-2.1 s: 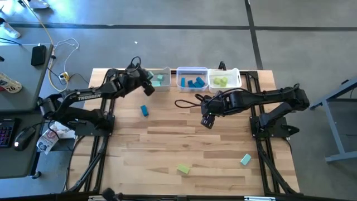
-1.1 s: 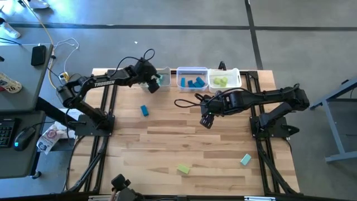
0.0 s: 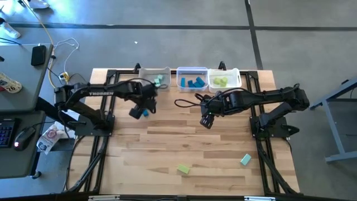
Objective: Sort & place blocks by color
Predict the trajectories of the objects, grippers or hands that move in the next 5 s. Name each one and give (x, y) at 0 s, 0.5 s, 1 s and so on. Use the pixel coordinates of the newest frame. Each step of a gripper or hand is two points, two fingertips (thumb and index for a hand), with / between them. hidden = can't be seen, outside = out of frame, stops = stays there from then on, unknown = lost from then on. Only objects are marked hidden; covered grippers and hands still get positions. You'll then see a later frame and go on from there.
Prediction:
dark blue block: (144, 111) hidden hidden hidden hidden hidden (177, 94) (182, 82) (186, 79) (185, 81) (185, 85)
human hand: outside outside outside outside outside outside outside (150, 199)/(155, 195) (152, 194)/(159, 184) stops
robot's left gripper: (150, 102)/(146, 108) (150, 108)/(144, 114) (149, 109)/(143, 114) (148, 110)/(142, 114) (145, 113)/(143, 116) (160, 112)/(158, 115) (178, 92)/(178, 96) (183, 79)/(184, 83) (187, 77)/(187, 80) (186, 79)/(187, 82) (185, 77)/(187, 84)
robot's right gripper: (203, 114)/(207, 106) (202, 114)/(207, 106) (203, 117)/(207, 109) (202, 118)/(207, 109) (203, 121)/(207, 113) (203, 121)/(207, 113) (203, 121)/(207, 113) (203, 121)/(207, 113) (206, 125)/(210, 117) (216, 138)/(218, 129) (227, 148)/(228, 138)

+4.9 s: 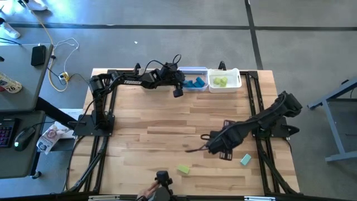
robot's left gripper: (186, 77)/(187, 83) (184, 75)/(186, 82) (184, 76)/(186, 84) (182, 83)/(183, 92) (182, 84)/(183, 92) (182, 84)/(183, 92) (182, 84)/(183, 92) (182, 84)/(182, 92) (182, 86)/(182, 95) (185, 95)/(184, 103) (188, 103)/(186, 111)
robot's right gripper: (224, 146)/(226, 137) (235, 154)/(234, 144) (241, 161)/(239, 151) (247, 165)/(242, 156) (248, 166)/(243, 158) (251, 161)/(245, 154) (247, 159)/(245, 155) (235, 154)/(235, 150) (217, 137)/(218, 134) (204, 124)/(205, 120) (194, 114)/(195, 111)

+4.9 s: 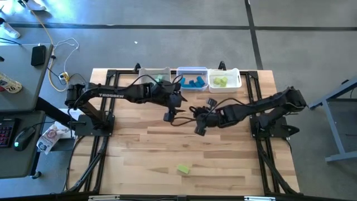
mint green block: hidden (189, 109) (189, 109) hidden hidden hidden hidden hidden (166, 82) hidden hidden
robot's left gripper: (187, 101)/(186, 110) (190, 104)/(188, 113) (191, 105)/(189, 111) (187, 104)/(186, 108) (173, 83)/(173, 86) (163, 73)/(164, 77) (160, 76)/(161, 81) (158, 72)/(160, 78) (162, 86)/(163, 93) (157, 93)/(157, 100) (155, 94)/(156, 101)
robot's right gripper: (195, 116)/(197, 113) (189, 112)/(190, 109) (187, 111)/(188, 108) (185, 114)/(188, 108) (185, 121)/(187, 114) (184, 125)/(186, 118) (182, 131)/(184, 124) (178, 134)/(179, 126) (176, 139)/(178, 131) (175, 160)/(175, 153) (179, 173)/(179, 167)

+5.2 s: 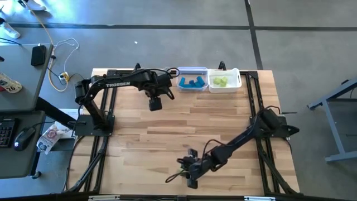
robot's left gripper: (156, 94)/(157, 101) (156, 94)/(157, 101) (156, 94)/(157, 101) (156, 94)/(157, 100) (156, 93)/(157, 100) (158, 96)/(159, 103) (160, 96)/(160, 103) (156, 99)/(156, 106) (151, 108)/(151, 115) (146, 111)/(145, 119) (145, 112)/(145, 120)
robot's right gripper: (180, 175)/(181, 168) (182, 171)/(183, 165) (183, 173)/(184, 167) (184, 170)/(185, 165) (187, 159)/(189, 155) (193, 145)/(195, 142) (207, 113)/(210, 111) (220, 87)/(224, 85) (218, 77)/(221, 76) (214, 81)/(218, 80) (214, 79)/(220, 76)

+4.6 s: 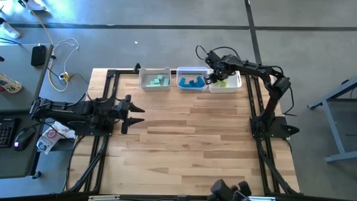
robot's right gripper: (214, 81)/(218, 79) (214, 77)/(220, 75) (209, 83)/(214, 77) (212, 97)/(216, 91) (218, 106)/(221, 100) (220, 115)/(220, 108) (223, 116)/(223, 108) stops

